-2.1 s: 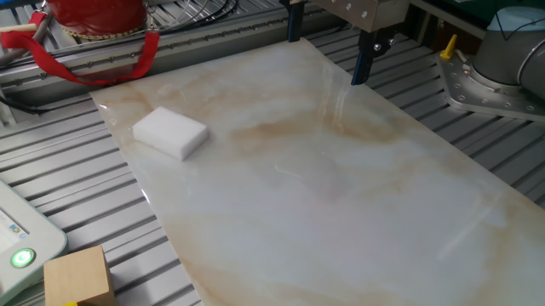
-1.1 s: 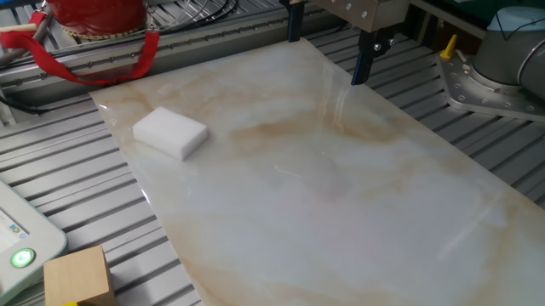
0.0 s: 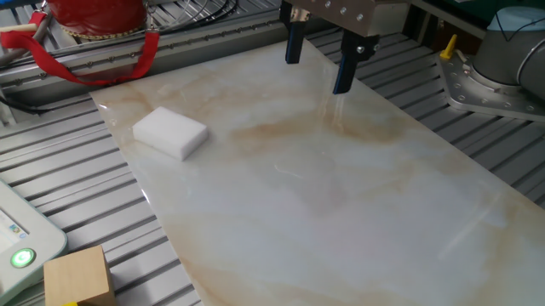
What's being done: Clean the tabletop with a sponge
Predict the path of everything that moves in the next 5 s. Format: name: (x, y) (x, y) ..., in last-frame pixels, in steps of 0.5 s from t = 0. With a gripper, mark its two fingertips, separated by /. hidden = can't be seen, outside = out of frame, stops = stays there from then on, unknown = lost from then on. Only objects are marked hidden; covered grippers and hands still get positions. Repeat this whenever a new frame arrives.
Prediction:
gripper: (316, 72)/(312, 70) (316, 73)/(312, 70) (316, 71)/(312, 68) (315, 66)/(311, 63) (320, 66)/(316, 63) (327, 64)/(322, 62) (339, 61)/(334, 58) (332, 56)/(328, 53) (332, 60)/(327, 58) (329, 59)/(324, 56) (330, 67)/(326, 64)

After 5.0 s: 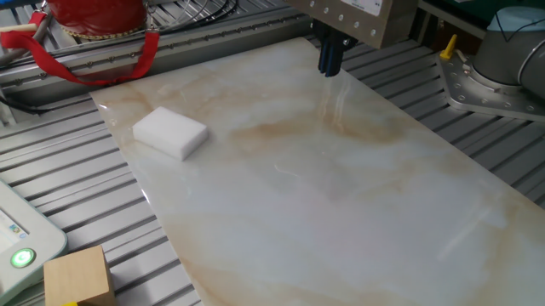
gripper: (330, 68)/(326, 65) (327, 69)/(323, 67) (284, 85)/(280, 82) (231, 100)/(227, 97) (225, 103)/(221, 100) (226, 103)/(222, 100) (209, 103)/(205, 101) (167, 67)/(163, 65) (167, 60)/(162, 59) (166, 58)/(161, 56) (164, 65)/(158, 65)

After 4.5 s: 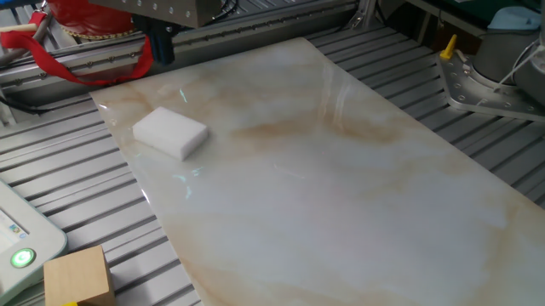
gripper: (167, 58)/(162, 57) (163, 65)/(158, 64) (151, 70)/(145, 70) (137, 105)/(132, 105) (156, 121)/(141, 122) (165, 126)/(135, 127) (163, 128)/(133, 131) (183, 134)/(136, 143) (177, 136)/(146, 144) (183, 129)/(141, 145) (181, 126)/(143, 145)

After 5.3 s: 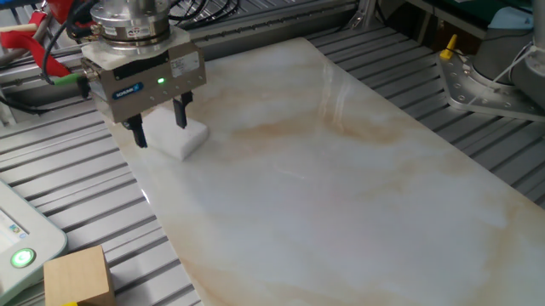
gripper: (181, 124)/(144, 143) (186, 110)/(153, 133) (183, 102)/(156, 127) (177, 105)/(152, 130) (176, 110)/(151, 134) (181, 107)/(156, 132) (188, 103)/(153, 136) (191, 109)/(154, 141) (195, 101)/(161, 135) (191, 100)/(157, 133) (189, 97)/(154, 130)

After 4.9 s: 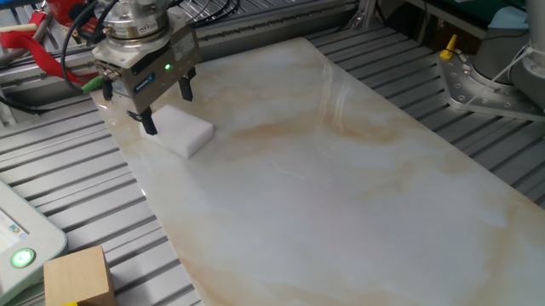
gripper: (189, 98)/(155, 130) (189, 98)/(152, 130) (188, 100)/(150, 132) (189, 101)/(150, 131) (190, 97)/(152, 127) (184, 93)/(147, 124) (185, 99)/(146, 128) (191, 101)/(152, 128) (196, 100)/(156, 126) (194, 105)/(155, 131) (195, 108)/(157, 134)

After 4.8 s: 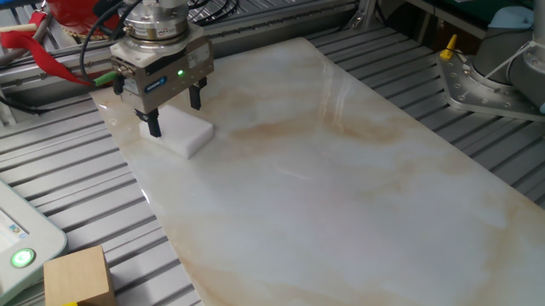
gripper: (195, 106)/(157, 133) (194, 108)/(155, 134) (192, 111)/(153, 137) (192, 115)/(153, 141) (189, 120)/(160, 139) (188, 123)/(165, 138) (186, 126)/(166, 138) (178, 131)/(175, 133) (180, 131)/(176, 133) (180, 125)/(177, 126) (176, 119)/(172, 121)

